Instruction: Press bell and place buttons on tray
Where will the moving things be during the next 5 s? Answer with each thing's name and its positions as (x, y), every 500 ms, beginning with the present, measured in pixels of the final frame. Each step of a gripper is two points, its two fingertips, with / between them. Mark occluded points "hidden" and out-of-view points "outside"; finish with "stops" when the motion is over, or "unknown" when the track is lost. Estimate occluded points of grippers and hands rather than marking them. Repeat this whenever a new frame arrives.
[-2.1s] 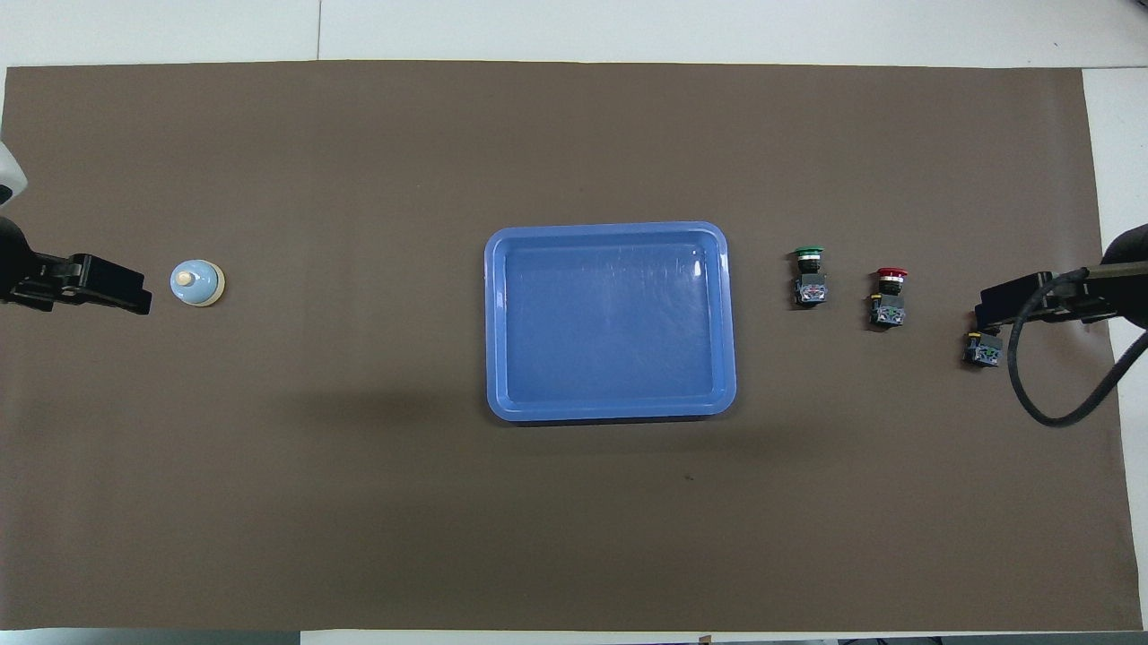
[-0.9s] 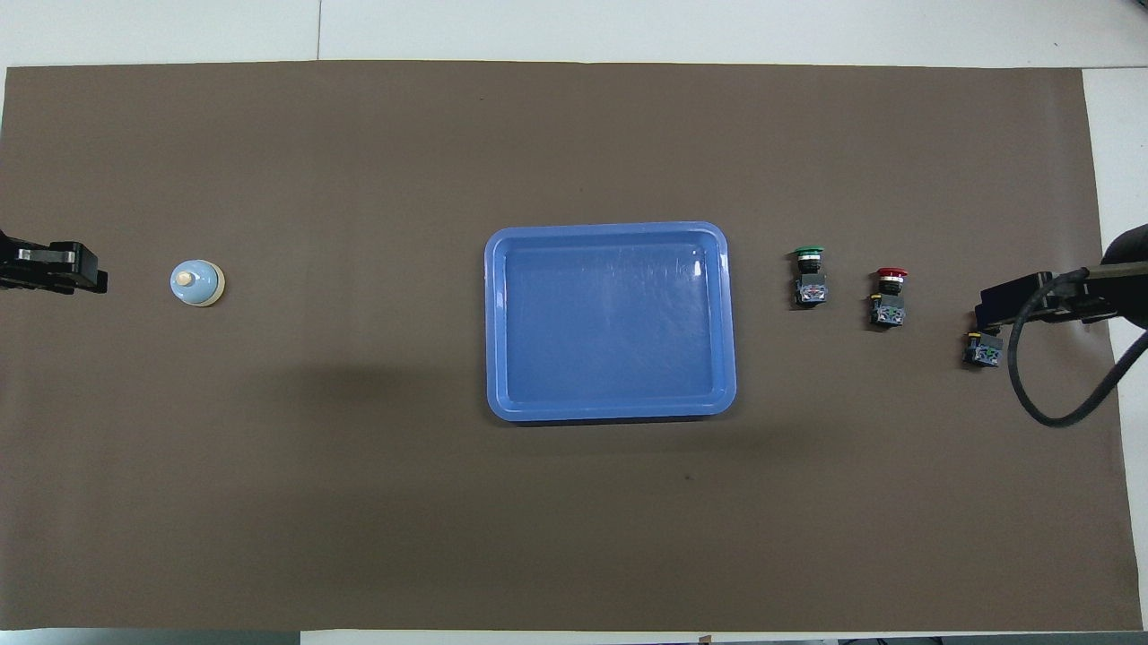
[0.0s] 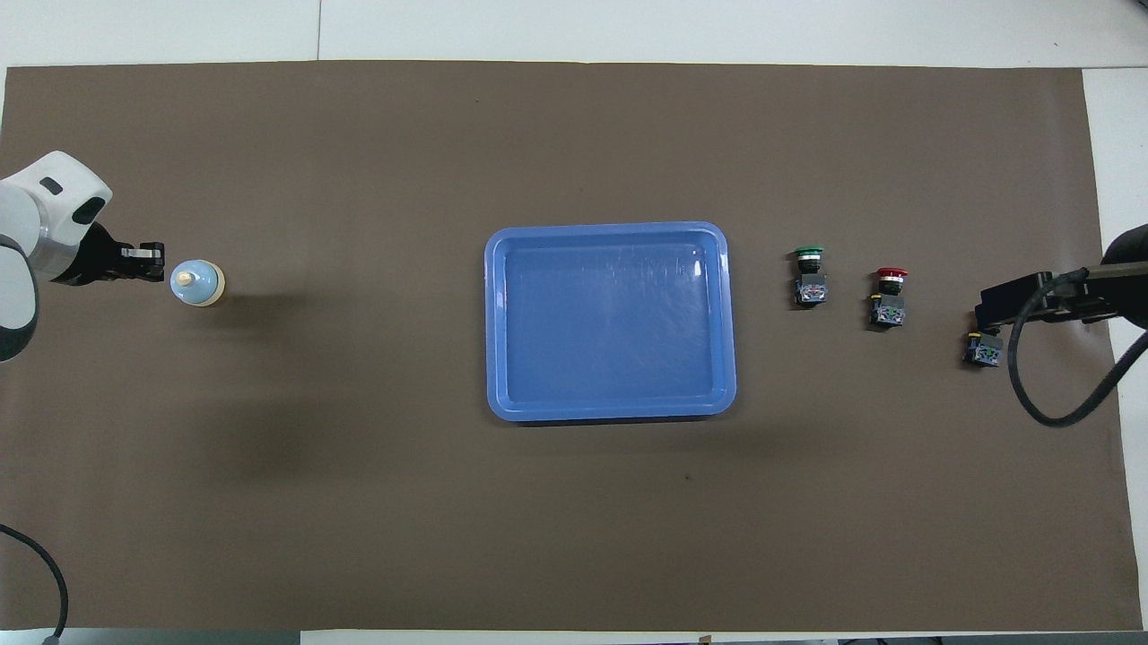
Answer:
green push button: (811, 278) (811, 278) (811, 278) (811, 278) (811, 278) (811, 278) (811, 278) (811, 278) (810, 277) (775, 275) (683, 285)
robot's left gripper: (147, 271)/(146, 271) (174, 275)/(173, 275) (154, 275)/(102, 281) (128, 325)/(41, 333) (147, 330)/(61, 336) (143, 333)/(58, 339) (137, 328)/(49, 333) (129, 324)/(39, 330) (119, 324)/(29, 332) (143, 323)/(53, 327) (149, 320)/(59, 322)
robot's right gripper: (1085, 310)/(986, 316) (1085, 310)/(986, 316) (1085, 310)/(986, 316) (1085, 312)/(986, 318) (1071, 320)/(973, 326) (934, 302)/(857, 313) (846, 277)/(783, 290) (837, 274)/(779, 286) (817, 278)/(792, 283) (800, 260)/(771, 265) (690, 290)/(662, 289)

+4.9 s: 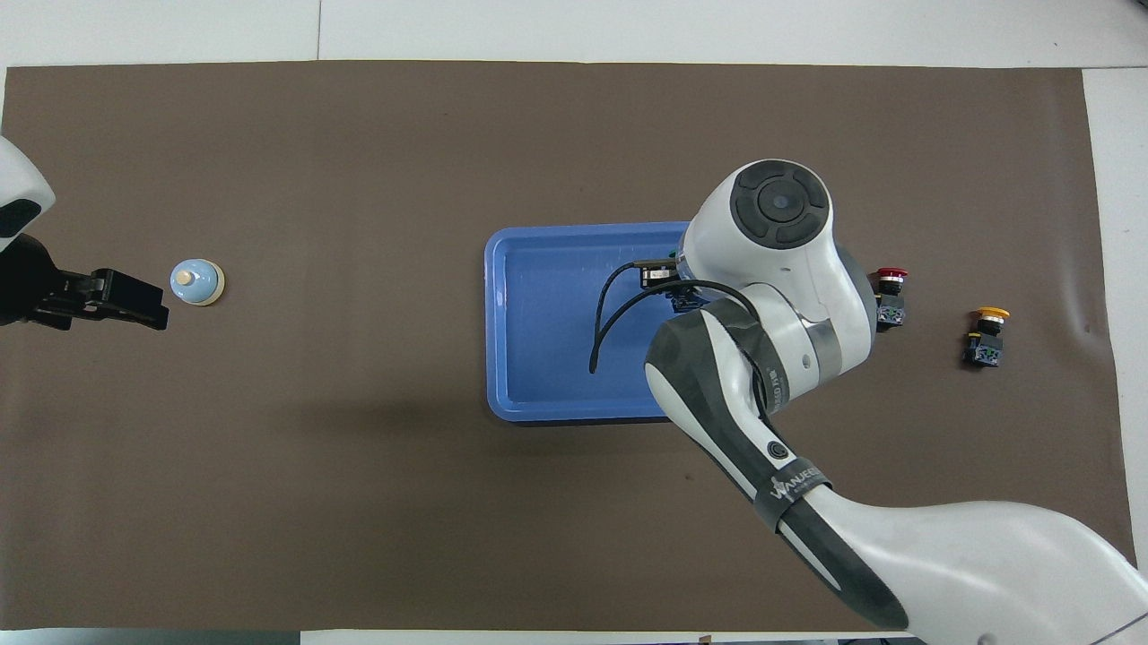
red push button: (888, 297) (888, 297) hidden hidden (888, 297) (888, 297) (887, 296) (822, 282) (725, 267) hidden hidden
robot's right gripper: (700, 289)/(671, 289) (683, 297)/(656, 294) (713, 302)/(657, 291) (862, 263)/(790, 251) (949, 278)/(883, 273) (931, 305)/(869, 301) (904, 312)/(871, 310) (860, 287)/(831, 286) (692, 300)/(662, 296) (625, 315)/(598, 310) (634, 321)/(596, 309)

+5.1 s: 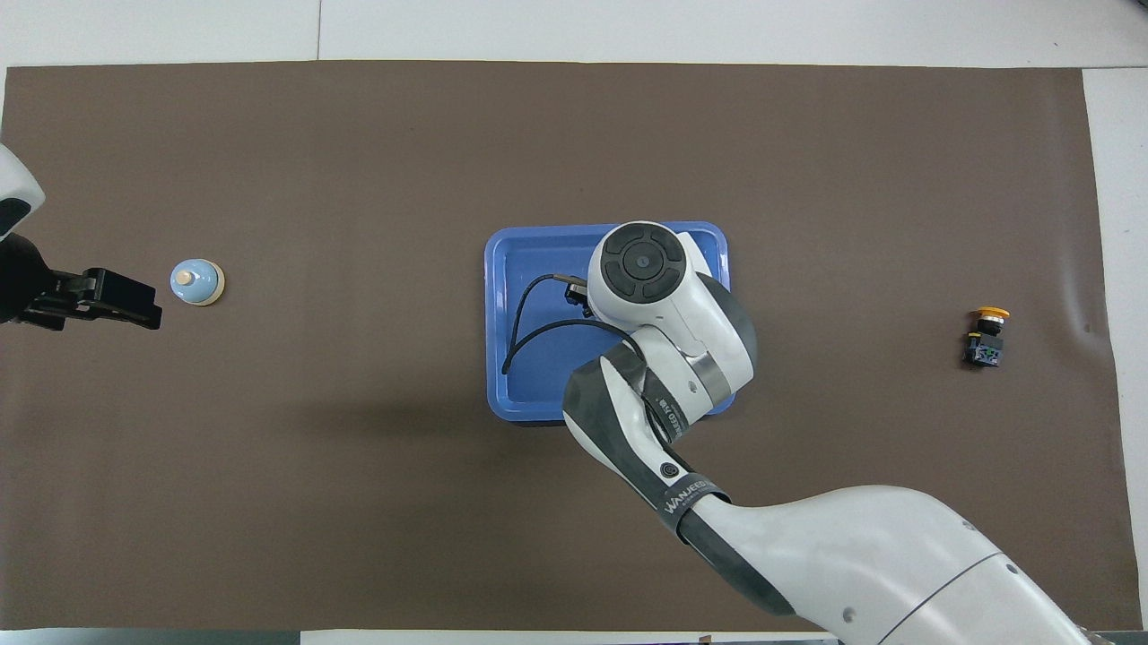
yellow push button: (987, 339) (987, 339) (987, 339) (987, 339) (987, 339) (982, 337) (943, 313) (861, 269) hidden hidden hidden
robot's right gripper: (644, 320)/(597, 304) (812, 265)/(738, 248) (1034, 262)/(957, 260) (1055, 314)/(985, 312) (1019, 330)/(953, 327) (998, 331)/(966, 332) (984, 310)/(957, 312) (799, 275)/(769, 273) (602, 311)/(574, 307) (574, 313)/(548, 310) (585, 313)/(541, 305)

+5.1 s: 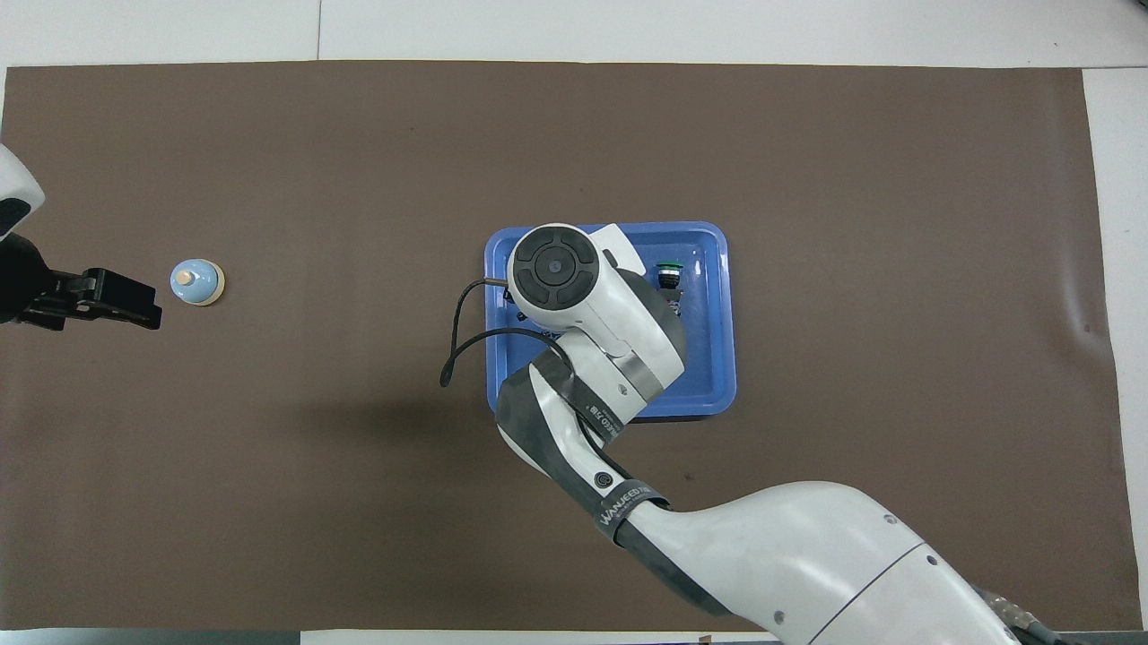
robot's left gripper: (142, 320)/(52, 323) (142, 320)/(52, 323) (142, 320)/(52, 323) (142, 320)/(52, 323) (142, 320)/(52, 323) (142, 320)/(52, 323) (142, 320)/(52, 323) (118, 313)/(54, 318) (107, 286)/(106, 286) (132, 264)/(131, 264) (161, 258)/(160, 258)
robot's right gripper: (595, 310)/(543, 298) (744, 266)/(671, 247) (949, 261)/(865, 262) (1080, 304)/(979, 306) (1065, 312)/(964, 313) stops

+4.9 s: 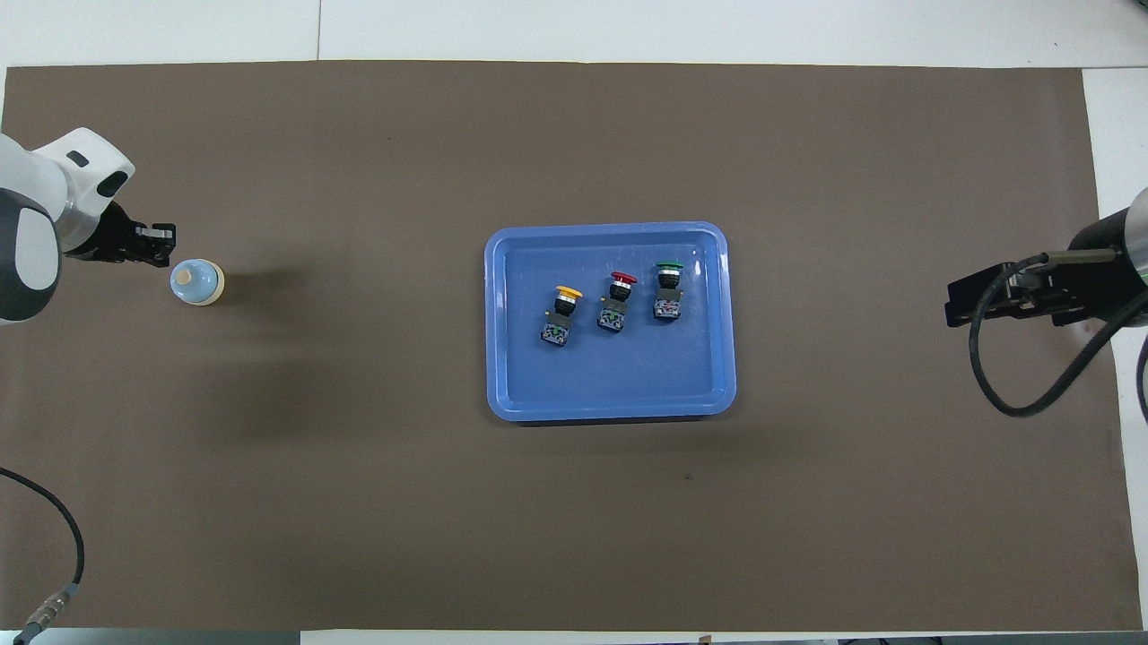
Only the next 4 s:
robot's left gripper: (157, 257)/(157, 257) (173, 260)/(173, 260) (176, 254)/(138, 258) (151, 252)/(72, 262) (117, 285)/(31, 296) (124, 284)/(32, 291) (111, 285)/(15, 290) stops
robot's right gripper: (1056, 313)/(955, 314) (1056, 313)/(955, 314) (1055, 313)/(955, 314) (1055, 313)/(955, 314) (1055, 313)/(955, 314) (1061, 314)/(960, 314) (1095, 298)/(988, 299) stops

